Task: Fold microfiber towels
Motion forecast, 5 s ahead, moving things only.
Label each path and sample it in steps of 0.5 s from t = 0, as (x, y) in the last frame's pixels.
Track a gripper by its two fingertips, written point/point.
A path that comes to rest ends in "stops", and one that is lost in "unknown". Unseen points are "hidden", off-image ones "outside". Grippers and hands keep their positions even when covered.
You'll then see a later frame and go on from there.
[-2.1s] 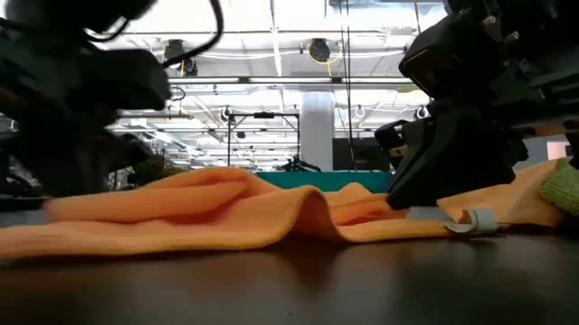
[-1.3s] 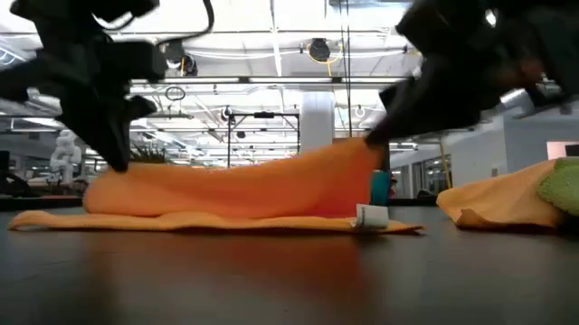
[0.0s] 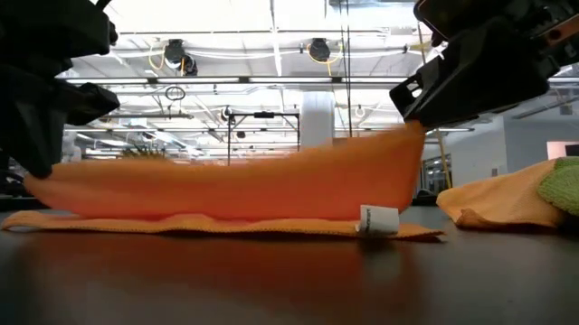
orange microfiber towel: (231, 192) (226, 213) (226, 214) (226, 214) (223, 214) (218, 215) (211, 215) stops
left gripper: (39, 178)/(48, 173) (29, 139)/(61, 144) (41, 167)/(74, 172) (48, 194)/(81, 198) (6, 209)/(43, 207) (1, 214)/(32, 213) (0, 218)/(6, 218) (17, 171)/(35, 174) (62, 153)/(85, 155) (130, 124)/(140, 121) (163, 129)/(168, 125)
right gripper: (404, 118)/(417, 128) (385, 124)/(394, 133) (356, 166)/(366, 172) (330, 206)/(340, 209) (330, 205)/(340, 208) (332, 204)/(342, 208) (334, 204)/(344, 208) (326, 191)/(333, 196) (321, 183)/(326, 191) (303, 159)/(307, 171) (286, 141)/(289, 153)

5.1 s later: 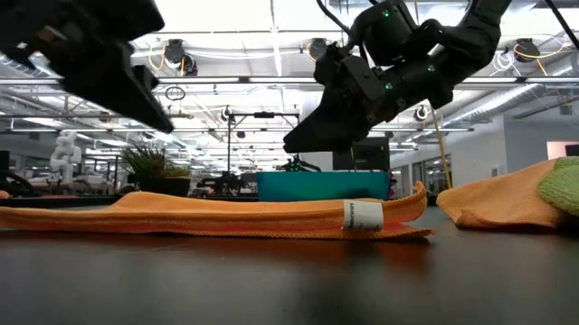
orange microfiber towel: (212, 215) (212, 215) (212, 215) (212, 215) (212, 215) (212, 215) (209, 215) (204, 215) (201, 209) stops
left gripper: (167, 133)/(173, 129) (223, 119)/(229, 114) (216, 137)/(221, 130) (225, 132)/(230, 122) (253, 141)/(258, 129) (289, 156)/(297, 139) (304, 164)/(311, 145) (303, 167)/(309, 148) (309, 162)/(317, 142) (296, 175)/(316, 164) (299, 175)/(314, 167)
right gripper: (283, 139)/(286, 151) (318, 134)/(319, 146) (343, 165)/(345, 176) (363, 183)/(357, 200) (366, 183)/(363, 201) (368, 184)/(366, 202) (365, 188)/(361, 202) (360, 194)/(351, 202) (324, 165)/(330, 170) (314, 161)/(321, 167) (313, 154)/(321, 161)

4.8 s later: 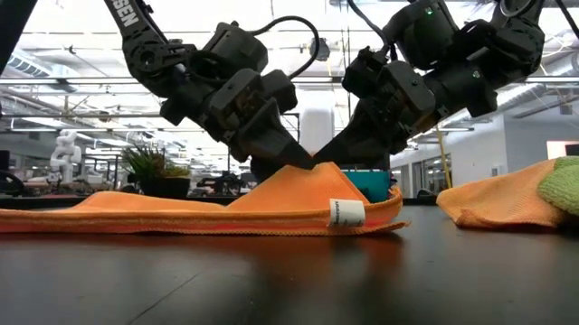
orange microfiber towel: (201, 209) (203, 207) (217, 199) (238, 185) (243, 171) (245, 151) (246, 130) (246, 101) (216, 113) (219, 164) (229, 172)
left gripper: (297, 176)/(314, 167) (302, 174)/(313, 168) (305, 157)/(312, 153) (299, 128)/(305, 124) (288, 107)/(295, 104) (281, 76)/(287, 72) (275, 51)/(281, 47) outside outside (204, 110)/(212, 107) (210, 124)/(217, 121)
right gripper: (312, 159)/(319, 165) (315, 146)/(323, 156) (324, 140)/(334, 153) (343, 158)/(357, 170) (356, 165)/(370, 172) (356, 121)/(367, 126) (356, 85)/(365, 88) outside outside (318, 101)/(326, 103) (311, 111)/(319, 114)

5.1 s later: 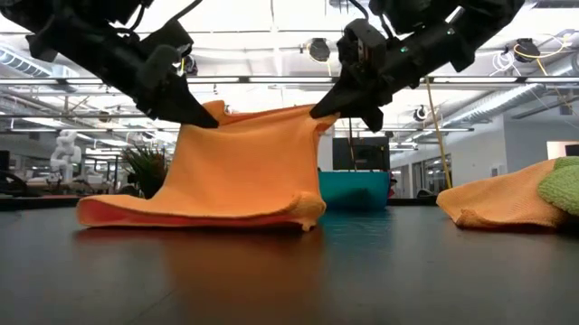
orange microfiber towel: (231, 172) (221, 169) (206, 174) (188, 185) (170, 198) (161, 208) (161, 208) (161, 208) (161, 208) (159, 207) (156, 206)
left gripper: (212, 127)/(219, 125) (193, 125)/(200, 122) (166, 132)/(174, 130) (135, 147)/(142, 145) (114, 136)/(126, 126) (125, 119)/(140, 104) (156, 145)/(163, 135) (178, 161)/(180, 143) (186, 168)/(185, 147) (185, 177)/(187, 158) (185, 191)/(192, 174)
right gripper: (309, 114)/(318, 116) (306, 119)/(314, 122) (303, 127)/(308, 134) (301, 137)/(301, 150) (297, 140)/(294, 157) (282, 134)/(281, 150) (267, 132)/(269, 149) (267, 138)/(269, 159) (252, 171)/(261, 184) (243, 194)/(255, 197) (245, 196)/(256, 194)

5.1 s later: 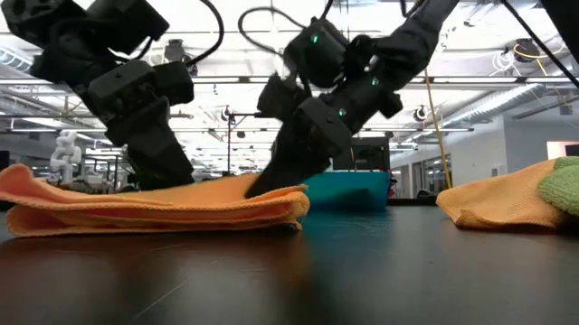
orange microfiber towel: (156, 206) (171, 201) (186, 196) (201, 191) (271, 167) (305, 116) (315, 116) (327, 127) (324, 127) (322, 159) (321, 157)
left gripper: (185, 194)/(193, 177) (172, 193)/(173, 184) (158, 193)/(154, 192) (145, 192)/(134, 200) (209, 155)/(214, 159) (265, 91)/(270, 88) (279, 96)/(285, 94) (293, 109)/(298, 108) (290, 108)/(295, 106) (285, 150)/(290, 149) (284, 154)/(290, 153)
right gripper: (245, 196)/(256, 193) (250, 186)/(260, 184) (255, 175)/(264, 175) (261, 165)/(268, 166) (297, 119)/(303, 121) (341, 87)/(347, 88) (350, 88)/(356, 89) (358, 99)/(364, 100) (354, 100)/(360, 102) (350, 140)/(357, 142) (348, 144)/(355, 146)

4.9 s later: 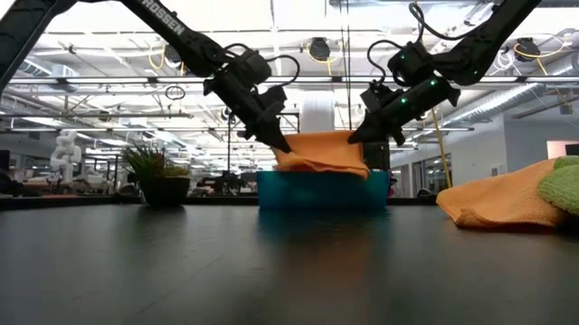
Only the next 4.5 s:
orange microfiber towel: (321, 154) (321, 169) (321, 177) (321, 185) stops
left gripper: (285, 152)/(290, 151) (281, 162)/(287, 161) (275, 148)/(282, 145) (276, 104)/(284, 98) (276, 71)/(281, 61) (250, 62)/(254, 52) (233, 52)/(236, 43) (237, 51)/(241, 42) (239, 54)/(243, 45) (239, 55)/(243, 47)
right gripper: (347, 140)/(354, 142) (352, 162)/(358, 163) (352, 145)/(360, 148) (356, 99)/(362, 106) (370, 76)/(374, 84) (390, 98)/(396, 103) (426, 87)/(433, 93) (575, 144)/(577, 149) outside outside

